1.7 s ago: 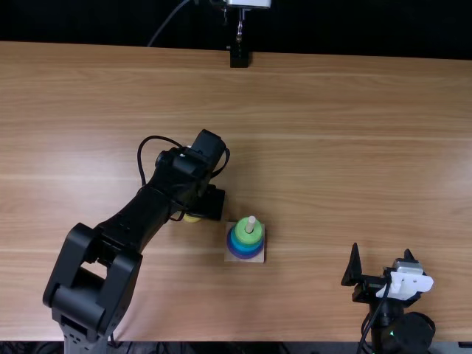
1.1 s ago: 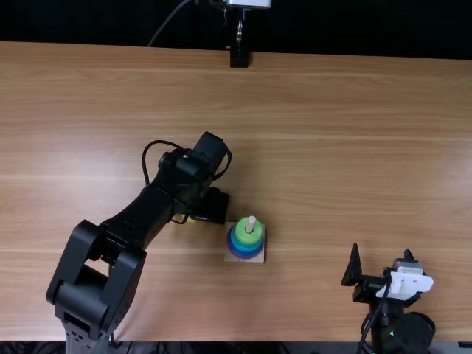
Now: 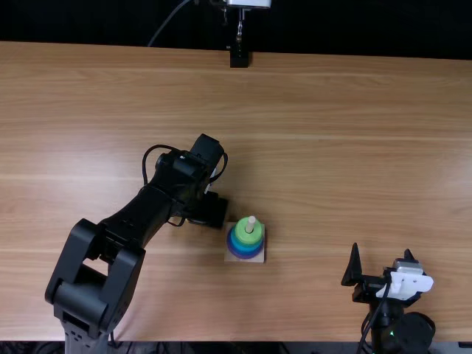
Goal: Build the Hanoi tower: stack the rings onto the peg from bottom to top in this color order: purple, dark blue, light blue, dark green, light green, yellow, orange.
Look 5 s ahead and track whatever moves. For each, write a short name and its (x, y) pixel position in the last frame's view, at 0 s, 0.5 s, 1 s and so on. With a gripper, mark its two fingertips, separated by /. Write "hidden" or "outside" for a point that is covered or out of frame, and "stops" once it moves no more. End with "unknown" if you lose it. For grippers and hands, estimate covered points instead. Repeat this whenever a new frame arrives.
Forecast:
yellow ring: hidden hidden (198, 206) (191, 211) (186, 207) (207, 199) (220, 200) (231, 204) (244, 211) (250, 216) (252, 218)
robot's left gripper: (174, 214)/(214, 222) (174, 213)/(213, 221) (190, 202)/(211, 206) (174, 221)/(195, 224) (174, 205)/(198, 207) (195, 191)/(220, 191) (207, 193)/(233, 191) (219, 201)/(246, 200) (231, 207)/(258, 206) (234, 208)/(262, 207) (239, 212)/(267, 211)

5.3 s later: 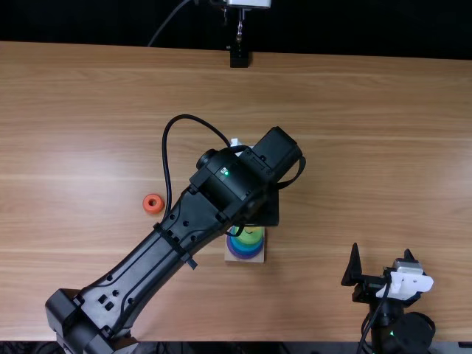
robot's left gripper: (239, 213)/(266, 212) (236, 216)/(264, 215) (242, 212)/(268, 212) (237, 214)/(273, 213) (224, 196)/(269, 192) (167, 168)/(215, 170) (131, 197)/(175, 206) (132, 195)/(174, 205) (128, 201)/(168, 210) (128, 198)/(168, 206) (129, 198)/(162, 205)

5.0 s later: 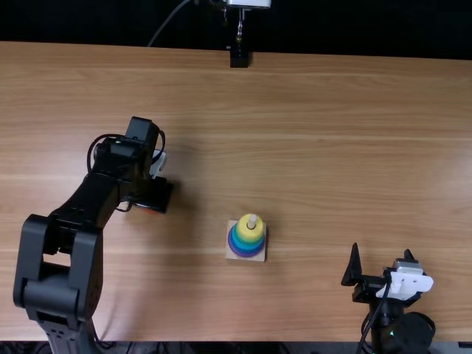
orange ring: (150, 204) (144, 202) (144, 206) hidden hidden hidden hidden hidden hidden hidden (251, 222)
robot's left gripper: (129, 198)/(162, 205) (135, 203)/(154, 207) (135, 206)/(155, 211) (170, 196)/(192, 202) (207, 201)/(230, 206) (226, 205)/(250, 210) (235, 211)/(259, 216) (241, 213)/(265, 218) (242, 215)/(265, 220) (238, 215)/(270, 221) (229, 199)/(272, 205)

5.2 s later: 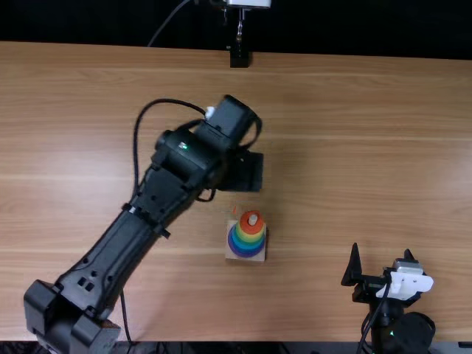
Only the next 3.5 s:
robot's left gripper: (210, 175)/(256, 176) (123, 139)/(173, 134) (85, 154)/(137, 156) (77, 184)/(130, 188) (79, 226)/(129, 230) (78, 237)/(127, 241) (80, 247)/(129, 251) (80, 247)/(129, 251)

